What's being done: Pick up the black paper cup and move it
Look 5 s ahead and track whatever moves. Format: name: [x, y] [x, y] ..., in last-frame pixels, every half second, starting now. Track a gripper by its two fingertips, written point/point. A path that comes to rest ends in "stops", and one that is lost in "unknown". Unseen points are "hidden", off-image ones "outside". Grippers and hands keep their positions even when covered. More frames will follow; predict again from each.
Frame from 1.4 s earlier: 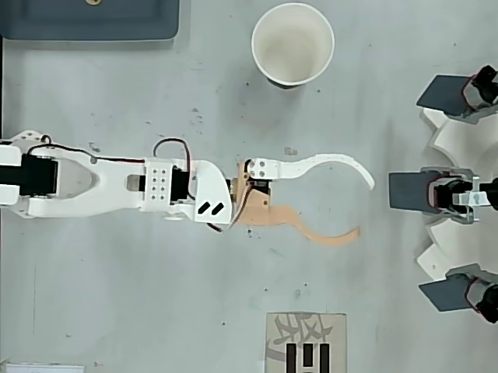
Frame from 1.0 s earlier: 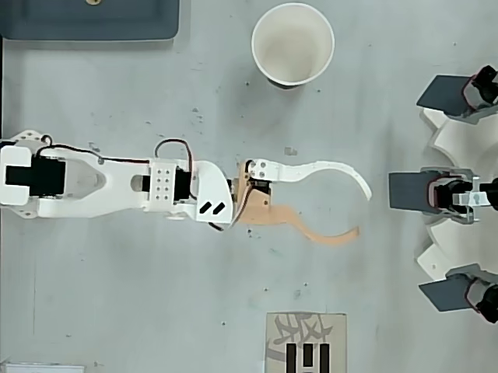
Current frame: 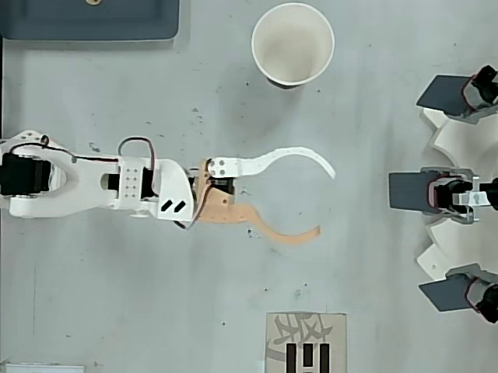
gripper: [301, 200]/[302, 182] [267, 199]/[269, 164] [242, 197]/[245, 153] [224, 156]/[217, 106] [228, 127]/[214, 75] [259, 90]/[239, 38] [285, 68]/[264, 18] [296, 60]/[276, 12] [304, 53]/[287, 13] [305, 53]/[297, 34] [304, 52]/[300, 42]

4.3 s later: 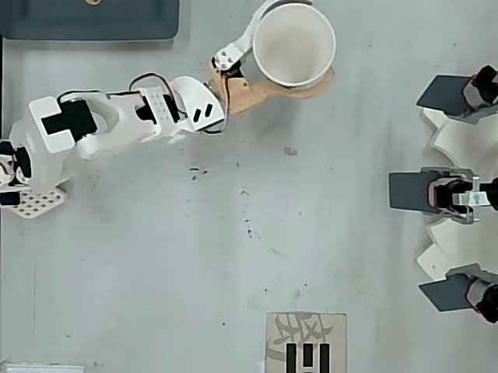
black paper cup: [294, 46] [298, 48] [290, 53] [266, 62] [247, 83] [232, 117] [237, 146] [246, 177] [287, 193] [317, 208] [334, 212]
gripper: [305, 52]/[293, 25] [304, 53]/[300, 42] [296, 56]/[292, 45] [270, 62]/[265, 51] [256, 82]/[252, 71] [239, 120]/[236, 108] [236, 156]/[235, 144] [251, 180]/[250, 167] [291, 192]/[291, 179] [320, 211]/[321, 198] [337, 213]/[338, 200]

